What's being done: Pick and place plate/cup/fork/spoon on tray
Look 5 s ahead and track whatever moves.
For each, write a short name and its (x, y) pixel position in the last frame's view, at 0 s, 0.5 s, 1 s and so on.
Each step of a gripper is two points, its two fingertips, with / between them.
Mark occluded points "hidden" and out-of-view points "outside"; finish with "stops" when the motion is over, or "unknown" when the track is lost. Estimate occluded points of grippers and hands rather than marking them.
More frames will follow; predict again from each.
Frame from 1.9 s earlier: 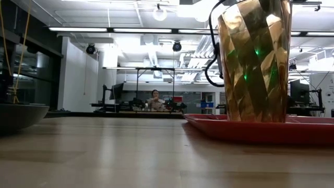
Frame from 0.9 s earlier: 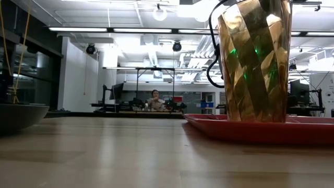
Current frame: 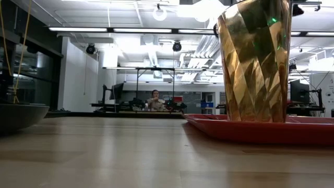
robot's left gripper: outside outside outside outside outside outside (159, 3)/outside (136, 17)/outside (81, 71)/(53, 62) (62, 99)/(27, 94) (57, 125)/(24, 127)
robot's right gripper: (261, 108)/(258, 103) (260, 110)/(260, 111) (275, 124)/(275, 124) (279, 132)/(279, 132) (276, 131)/(276, 131) (270, 116)/(270, 116) (261, 93)/(261, 93) (258, 91)/(258, 91) stops

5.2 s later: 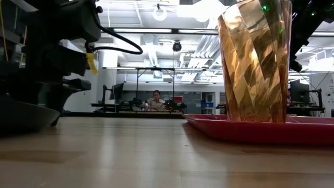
dark round plate: (6, 118) (34, 109) (140, 38) (183, 36) (189, 37) (195, 39) (202, 43) (227, 60) (231, 68) (233, 68) (247, 67)
robot's left gripper: (50, 126)/(32, 127) (75, 95)/(75, 95) (123, 28)/(123, 28) (154, 34)/(154, 34) (159, 42)/(159, 42) (159, 41)/(159, 41) (167, 47)/(167, 47) (189, 65)/(189, 65) (190, 70)/(190, 70) (189, 70)/(189, 70) (201, 83)/(201, 83)
robot's right gripper: (258, 91)/(258, 91) (258, 91)/(258, 91) (257, 90)/(257, 90) (238, 53)/(238, 53) (249, 34)/(249, 34) (249, 20)/(249, 20) (249, 19)/(249, 19) (248, 19)/(248, 19) (248, 19)/(248, 19) (248, 19)/(248, 19) (244, 23)/(244, 23)

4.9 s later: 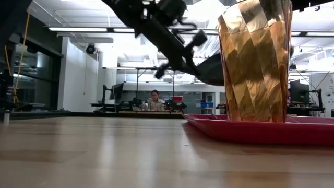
dark round plate: (244, 65) (260, 78) (267, 97) (268, 102) (268, 109) (269, 115) (269, 116) (269, 116) (270, 116) (269, 116) (265, 116)
robot's left gripper: (198, 75)/(198, 75) (206, 90)/(206, 90) (207, 102)/(207, 102) (204, 106)/(205, 105) (205, 106)/(206, 105) (203, 105)/(207, 103) (201, 93)/(210, 88) (188, 100)/(189, 100) (195, 109)/(195, 109) (211, 113)/(211, 113) (207, 90)/(207, 90)

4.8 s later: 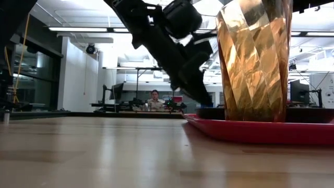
dark round plate: (265, 116) (265, 116) (267, 116) (275, 116) stops
robot's left gripper: (211, 105)/(211, 105) (184, 101)/(184, 101) (186, 113)/(186, 113) (199, 116)/(199, 116) (194, 113)/(194, 113) (179, 43)/(179, 43) outside outside (90, 2)/(90, 2) outside (84, 13)/(84, 13)

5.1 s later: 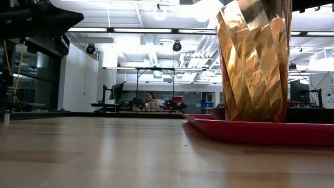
robot's left gripper: (84, 18)/(84, 18) (86, 47)/(86, 47) (85, 68)/(85, 68) stops
robot's right gripper: (243, 21)/(243, 21) (243, 22)/(243, 22) (246, 20)/(246, 20) (269, 14)/(269, 14) (264, 29)/(264, 29) (266, 50)/(266, 50) (267, 56)/(267, 56) stops

